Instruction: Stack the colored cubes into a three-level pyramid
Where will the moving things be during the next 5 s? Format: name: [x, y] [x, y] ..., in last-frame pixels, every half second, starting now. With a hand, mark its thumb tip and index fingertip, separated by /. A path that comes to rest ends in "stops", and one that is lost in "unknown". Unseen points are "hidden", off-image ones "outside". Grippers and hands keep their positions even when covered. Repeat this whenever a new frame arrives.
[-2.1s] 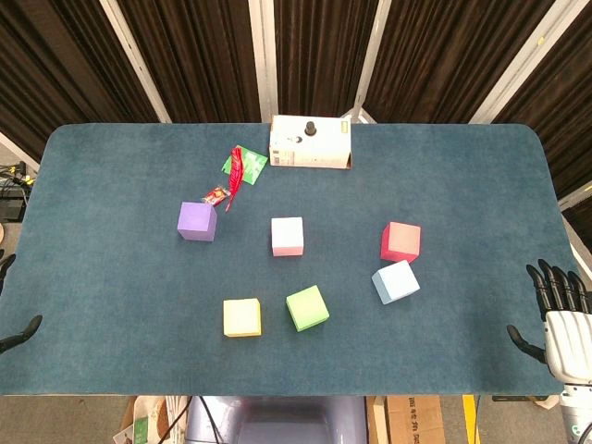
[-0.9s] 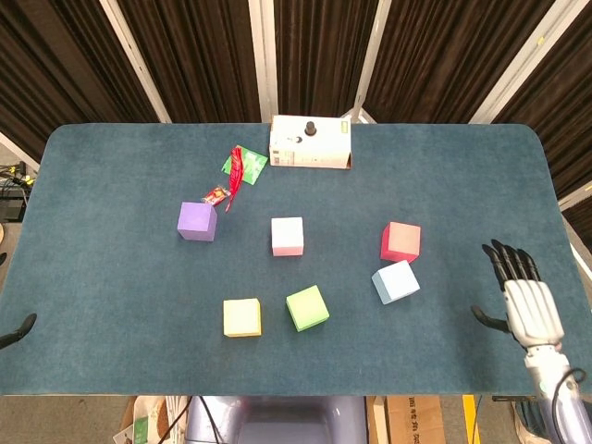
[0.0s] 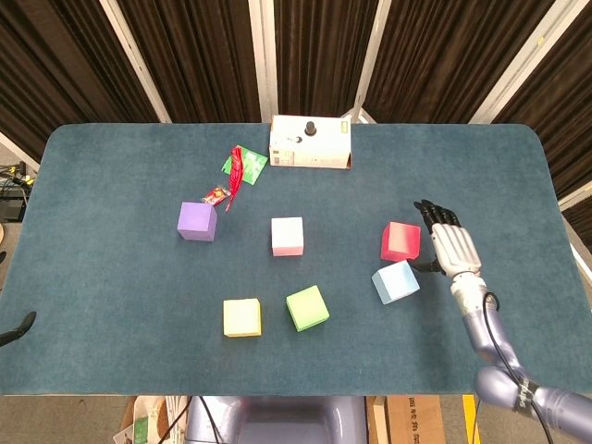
red cube: [401, 242] [401, 242] [401, 242] [401, 242] [401, 242] [400, 243] [377, 243] [340, 241] [328, 239] [319, 238] [316, 236]
left robot hand: [34, 313]/[5, 253] [33, 312]/[4, 252] [33, 312]/[4, 252] [33, 312]/[3, 252] [32, 312]/[2, 252] [33, 312]/[3, 252] [29, 310]/[2, 251] [20, 306]/[0, 250] stops
right robot hand: [409, 263]/[414, 203] [394, 256]/[398, 200] [389, 258]/[391, 202] [391, 258]/[392, 205] [393, 257]/[396, 211] [395, 257]/[396, 221] [373, 257]/[373, 221] [337, 255]/[334, 219] [324, 252]/[321, 216] [314, 251]/[311, 214] [310, 249]/[308, 213]

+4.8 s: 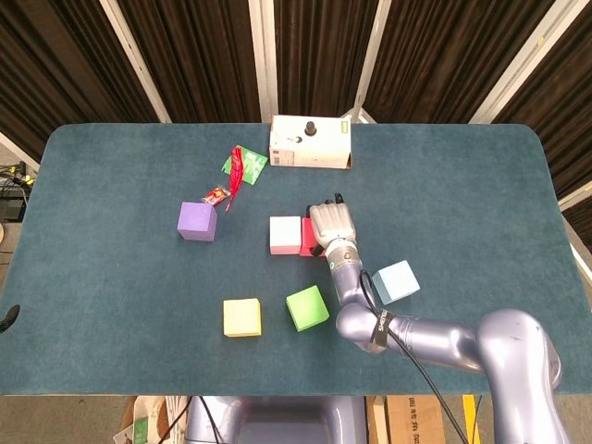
left robot hand: [18, 305]/[0, 250] [18, 305]/[0, 250] [18, 305]/[0, 250] [18, 306]/[0, 250] [18, 306]/[0, 250] [20, 304]/[0, 247] [38, 300]/[11, 239] [74, 271]/[69, 206] [109, 242]/[115, 181] [144, 237]/[154, 182] [176, 239]/[187, 188]
right robot hand: [311, 250]/[308, 214] [310, 248]/[307, 212] [309, 249]/[305, 211] [310, 250]/[304, 208] [312, 250]/[305, 203] [330, 250]/[324, 194] [416, 249]/[420, 185] [472, 299]/[489, 239] [489, 313]/[510, 255] [487, 314]/[508, 258] [486, 315]/[506, 259]

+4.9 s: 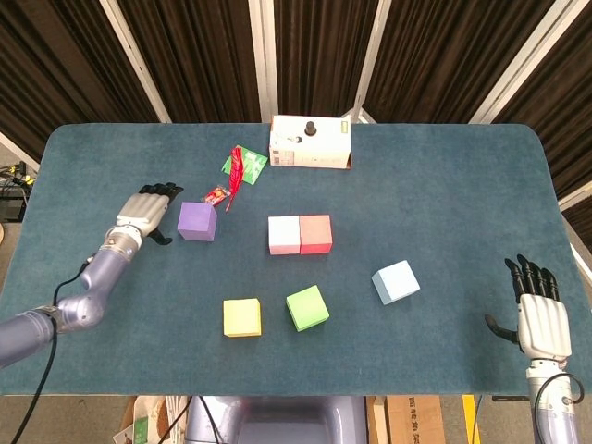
purple cube: [197, 222] [197, 222] [197, 222] [197, 222] [202, 223] [214, 228] [227, 235] [236, 236] [243, 235] [249, 236] [252, 236]
left robot hand: [172, 240]/[183, 189] [198, 236]/[208, 187] [195, 238]/[204, 195] [197, 238]/[204, 201] [201, 236]/[208, 201] [212, 241]/[218, 205] [226, 248]/[232, 213] [236, 249]/[242, 214] [244, 249]/[249, 214] [250, 249]/[254, 214] [253, 251]/[259, 214]
right robot hand: [486, 315]/[506, 259] [487, 314]/[508, 258] [488, 315]/[511, 260] [490, 314]/[512, 260] [493, 314]/[517, 259] [494, 310]/[517, 254] [495, 308]/[517, 251] [499, 308]/[521, 252] [502, 308]/[526, 251] [505, 307]/[531, 251] [507, 307]/[534, 251]

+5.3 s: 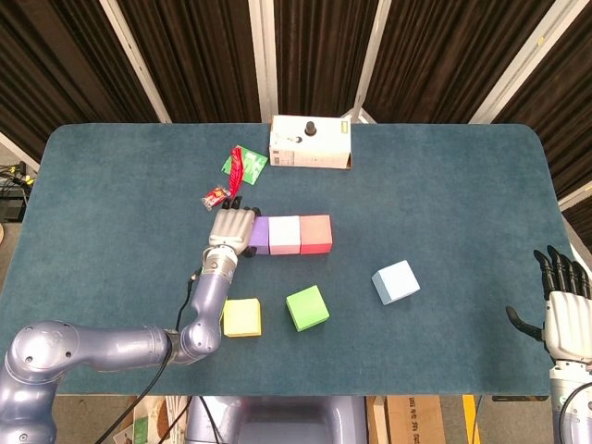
left robot hand: [254, 251]/[260, 214] [257, 250]/[262, 214] [255, 250]/[260, 212] [258, 251]/[266, 204] [214, 229]/[214, 169] [115, 257]/[99, 194] [60, 289]/[26, 234] [47, 293]/[6, 240] [46, 291]/[3, 238] [44, 288]/[0, 236] [41, 287]/[0, 236]
right robot hand: [507, 307]/[535, 251] [508, 307]/[536, 251] [507, 307]/[534, 251] [506, 308]/[533, 251] [484, 313]/[501, 256] [443, 301]/[440, 243] [415, 301]/[401, 245] [405, 302]/[386, 251] [400, 299]/[385, 258] [401, 298]/[388, 264] [393, 295]/[380, 259]

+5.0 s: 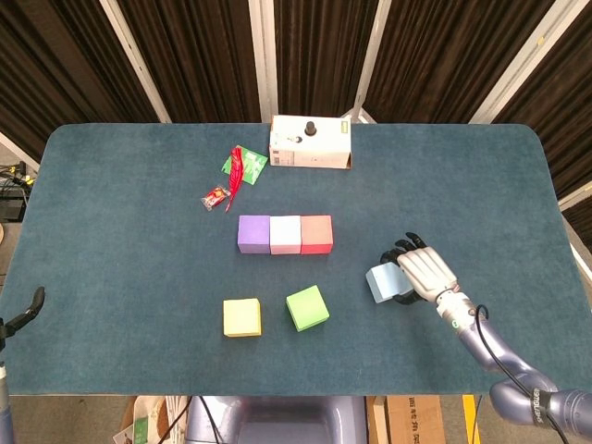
light blue cube: [389, 281] [365, 256] [325, 231] [306, 220] [302, 222] stops
left robot hand: [43, 288]/[0, 236] [26, 283]/[0, 233] [11, 279]/[0, 231] [6, 277]/[0, 231] [3, 277]/[0, 231] [1, 277]/[0, 231] [0, 277]/[0, 231] [0, 277]/[0, 231] outside outside outside
right robot hand: [394, 297]/[381, 261] [370, 272]/[358, 234] [328, 244]/[320, 205] [304, 234]/[302, 197] [298, 235]/[297, 200] stops

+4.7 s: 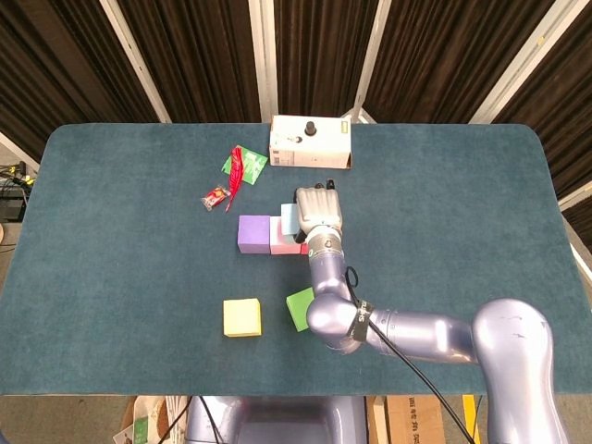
left robot hand: outside outside outside outside outside outside [18, 283]/[3, 230] [71, 290]/[44, 228] [125, 302]/[127, 235] [175, 320]/[187, 254] [206, 330]/[219, 266]
right robot hand: [296, 238]/[295, 202] [295, 238]/[295, 202] [295, 239]/[295, 202] [296, 239]/[295, 201] [295, 240]/[294, 195] [316, 237]/[316, 180] [389, 236]/[396, 171] [473, 275]/[490, 211] [500, 310]/[520, 250] [502, 315]/[522, 256] [502, 316]/[521, 257]

